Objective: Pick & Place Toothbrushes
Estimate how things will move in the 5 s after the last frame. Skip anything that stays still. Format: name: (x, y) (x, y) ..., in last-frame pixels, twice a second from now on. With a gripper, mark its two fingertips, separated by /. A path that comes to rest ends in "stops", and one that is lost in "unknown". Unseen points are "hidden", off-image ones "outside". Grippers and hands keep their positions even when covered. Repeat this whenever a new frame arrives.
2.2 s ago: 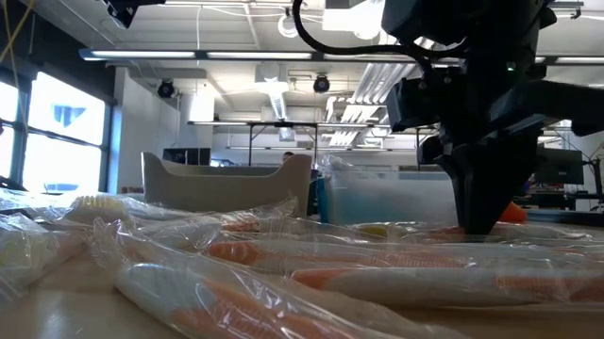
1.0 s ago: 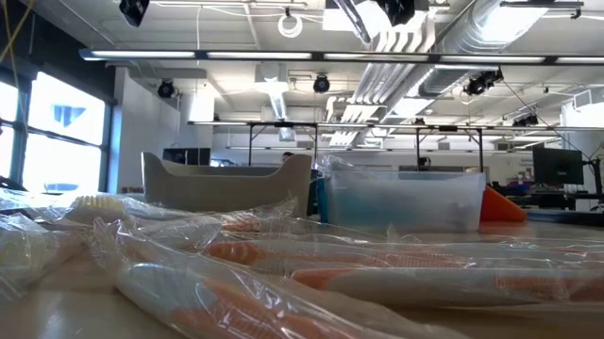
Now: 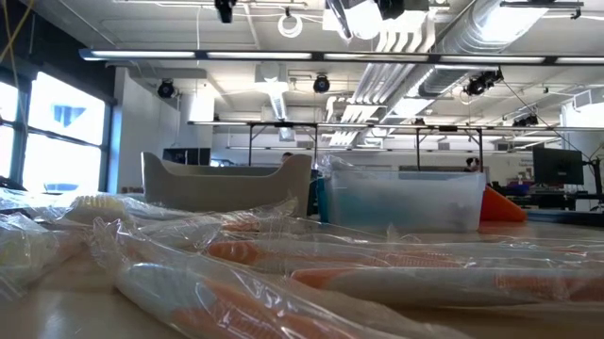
wrapped orange and white toothbrush: (335, 8) (335, 6) (337, 7) (334, 10) (329, 13) (326, 11) (323, 8) (322, 8) (321, 8) (321, 8) (282, 35)

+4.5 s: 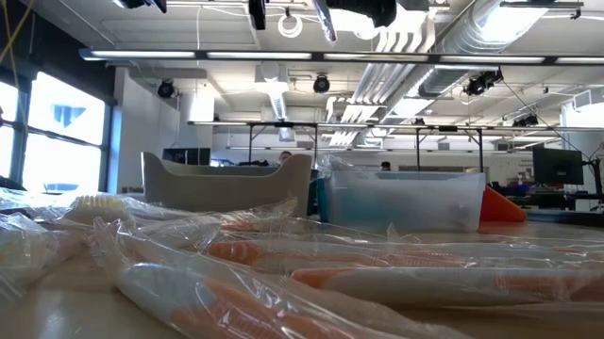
wrapped orange and white toothbrush: (321, 8) (282, 35) (248, 65) (235, 110) (231, 139) (233, 149) (232, 151) hidden hidden hidden hidden
robot's left gripper: outside outside (260, 64)/(261, 62) (252, 110)/(253, 109) (250, 140)/(251, 139) (249, 151)/(250, 149) (248, 153)/(253, 146) (251, 149)/(257, 141) (268, 128)/(272, 121) (238, 82)/(238, 81) (135, 113)/(135, 113)

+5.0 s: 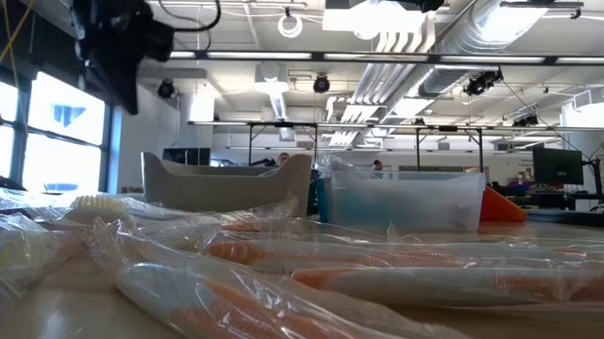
wrapped green and white toothbrush: hidden hidden hidden hidden hidden hidden hidden hidden hidden (77, 169) (99, 112)
robot's left gripper: (135, 113)/(135, 113) (111, 121)/(112, 121) (91, 150)/(90, 145) (99, 181)/(98, 176) (92, 200)/(90, 196) (98, 203)/(99, 201) (94, 216)/(95, 215) (101, 214)/(101, 213) (97, 214)/(97, 214) (110, 197)/(110, 197) (153, 115)/(153, 115)

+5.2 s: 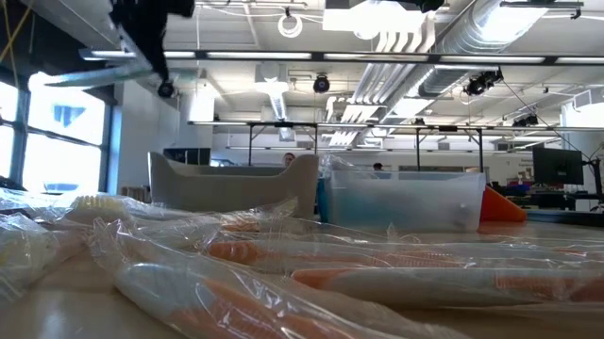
wrapped green and white toothbrush: (113, 74) (206, 11) (256, 5) (283, 2) (285, 2) (289, 2) (294, 2) (297, 3) (301, 9) (312, 36) (331, 66)
robot's left gripper: (167, 78)/(168, 78) outside outside outside outside outside outside outside outside outside outside
robot's right gripper: outside outside outside outside outside outside outside outside outside (300, 11)/(300, 12) (332, 90)/(333, 90)

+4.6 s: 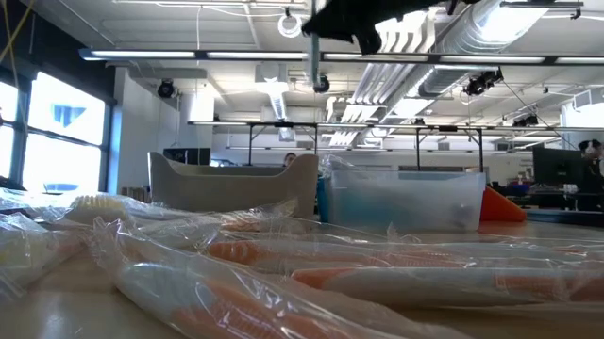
wrapped green and white toothbrush: (314, 41) (335, 73) (356, 104) (377, 135) (377, 157) (376, 160) hidden hidden hidden hidden hidden
robot's left gripper: outside outside (243, 6)/outside (243, 7)/outside (243, 7)/outside (243, 8)/outside stops
robot's right gripper: (304, 27)/(305, 28) (340, 99)/(340, 99) (367, 116)/(367, 116) (379, 144)/(379, 144) (379, 166)/(379, 165) (377, 166)/(376, 165) (378, 168)/(374, 163) (379, 158)/(372, 152) (377, 128)/(377, 128) (406, 148)/(406, 148) (415, 173)/(415, 173)

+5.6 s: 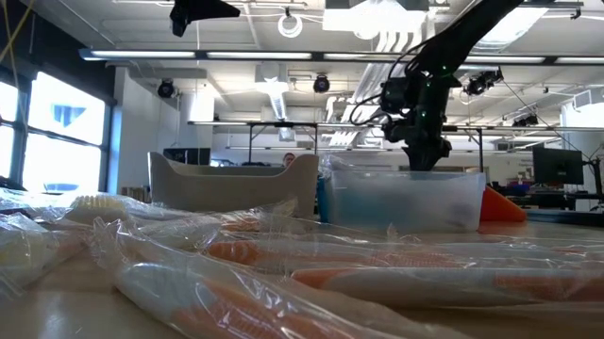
robot's left gripper: (241, 12)/outside (241, 13)/outside (241, 13)/outside (241, 13)/outside (241, 13)/outside (240, 16)/outside (239, 17)/outside (237, 24)/(241, 6) (237, 24)/(241, 6) (235, 29)/(239, 12) (234, 29)/(239, 12)
robot's right gripper: (417, 183)/(417, 183) (414, 175)/(414, 175) (389, 153)/(389, 153) (361, 155)/(361, 155) (360, 184)/(360, 184) (360, 159)/(360, 159) (345, 49)/(345, 49) outside outside outside outside

